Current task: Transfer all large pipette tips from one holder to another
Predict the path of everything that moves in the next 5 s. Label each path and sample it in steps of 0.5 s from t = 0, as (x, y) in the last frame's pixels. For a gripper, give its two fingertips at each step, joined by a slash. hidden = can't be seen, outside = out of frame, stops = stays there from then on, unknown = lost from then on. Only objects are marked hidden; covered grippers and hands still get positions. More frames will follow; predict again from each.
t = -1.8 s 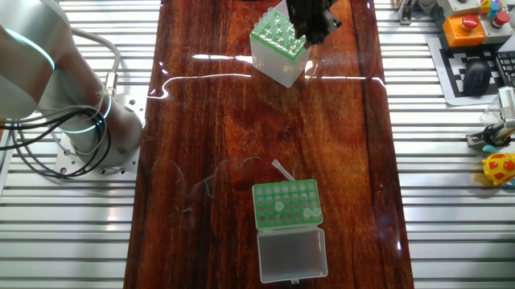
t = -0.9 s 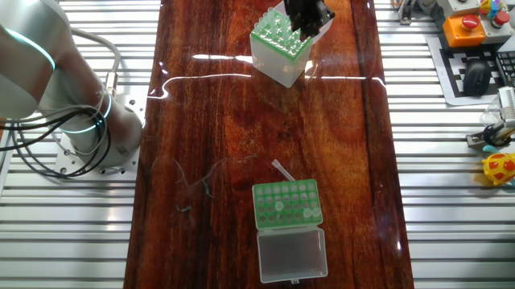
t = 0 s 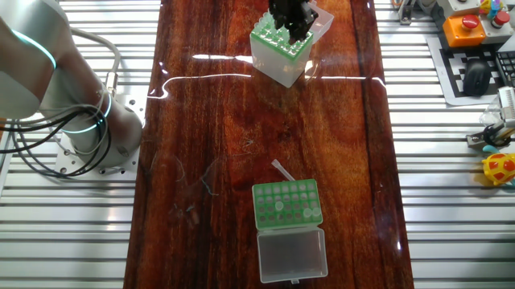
large clear pipette tip: (283, 55) (283, 55) (283, 55) (283, 55) (283, 55) (285, 50) (286, 46) (288, 35) (289, 23) (291, 14) (291, 10)
gripper: (280, 29)/(291, 41) (282, 32)/(289, 39) (281, 33)/(286, 39) (282, 34)/(287, 40) (282, 34)/(287, 40) (284, 35)/(286, 38) (286, 26)/(289, 28) (287, 9)/(290, 11) outside outside outside

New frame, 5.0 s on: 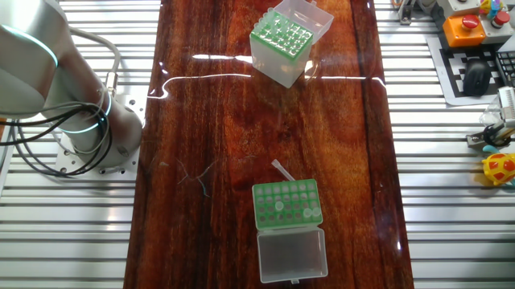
large clear pipette tip: (291, 10) (291, 8) (299, 26) (293, 71) (294, 85) (298, 123) (300, 140) (301, 157) (302, 181) (301, 190) (298, 190)
gripper: outside outside (299, 14)/(301, 17) (292, 53)/(296, 56) (294, 63)/(297, 66) (297, 116)/(301, 120) (300, 119)/(303, 123) (302, 146)/(306, 150) (305, 179)/(309, 183) (298, 174)/(301, 178) (296, 178)/(300, 182)

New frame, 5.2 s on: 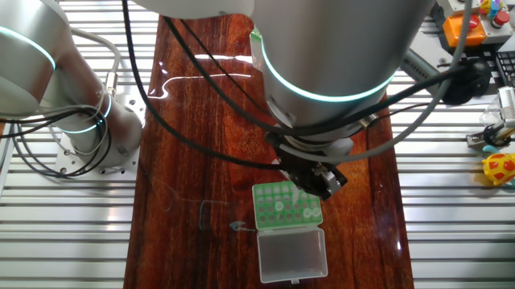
large clear pipette tip: (297, 190) (295, 192) (293, 193) (293, 192) (295, 191) (297, 190) hidden (317, 136) stops
gripper: (297, 179)/(300, 183) (294, 180)/(298, 184) (292, 181)/(296, 185) (293, 181)/(297, 185) (296, 180)/(300, 184) (297, 177)/(306, 187) (292, 173)/(309, 191) (305, 161)/(322, 180) (313, 142)/(330, 160) (313, 142)/(330, 160) (317, 147)/(326, 156)

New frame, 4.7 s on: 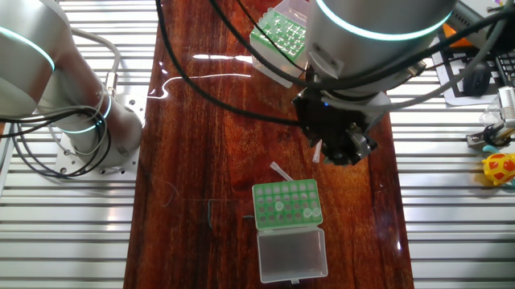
gripper: (316, 147)/(327, 157) (317, 147)/(326, 155) (313, 110)/(320, 119) (310, 98)/(317, 105) (306, 92)/(314, 99) (300, 52)/(313, 63) (303, 48)/(309, 54) (296, 26)/(307, 35) (295, 19)/(306, 30) stops

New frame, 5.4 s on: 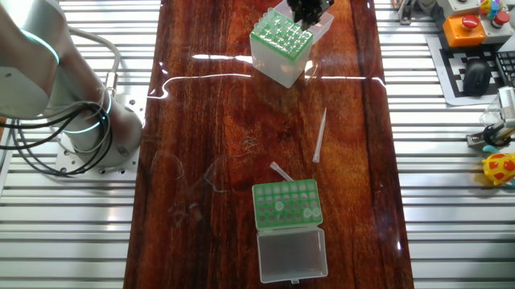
gripper: (295, 19)/(306, 30) (299, 35)/(305, 41) (295, 43)/(307, 54) (293, 41)/(306, 52) (286, 20)/(298, 32) (286, 19)/(293, 26) (283, 19)/(289, 24) (276, 20)/(282, 25) stops

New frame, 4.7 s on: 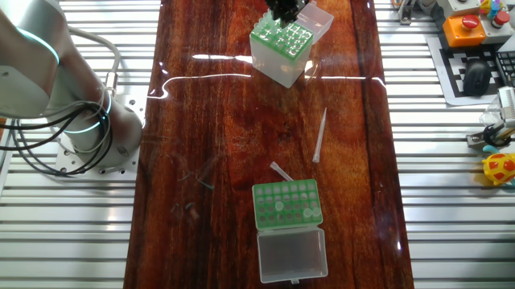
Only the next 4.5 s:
large clear pipette tip: (282, 43) (282, 43) (282, 43) (282, 43) (282, 43) (282, 42) (282, 37) (282, 32) (277, 23) (271, 11)
gripper: (277, 19)/(282, 25) (278, 20)/(284, 26) (282, 22)/(287, 28) (282, 23)/(287, 28) (280, 24)/(286, 29) (280, 26)/(286, 31) (281, 25)/(285, 29) (282, 12)/(285, 15) outside outside

